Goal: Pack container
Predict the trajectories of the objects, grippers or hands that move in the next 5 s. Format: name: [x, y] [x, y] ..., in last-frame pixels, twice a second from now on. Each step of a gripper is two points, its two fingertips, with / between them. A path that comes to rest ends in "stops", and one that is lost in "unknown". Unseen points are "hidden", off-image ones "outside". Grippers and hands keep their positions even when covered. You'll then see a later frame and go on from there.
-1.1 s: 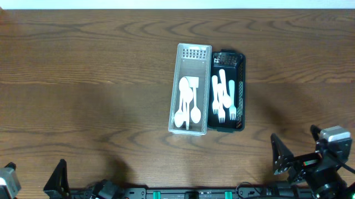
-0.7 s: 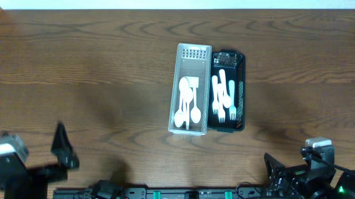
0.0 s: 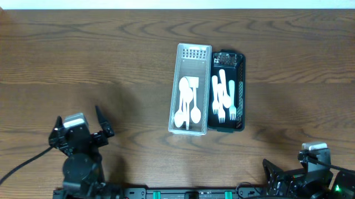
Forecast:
robot's left gripper: [60, 117]/[95, 107] [65, 125]/[96, 114] [70, 126]/[100, 115] stops
robot's right gripper: [264, 161]/[298, 155] [264, 161]/[298, 155] [264, 161]/[297, 155] [264, 161]/[297, 155] [267, 155]/[302, 149] [264, 114]/[297, 112] [260, 117]/[290, 116] [259, 122]/[288, 121] stops

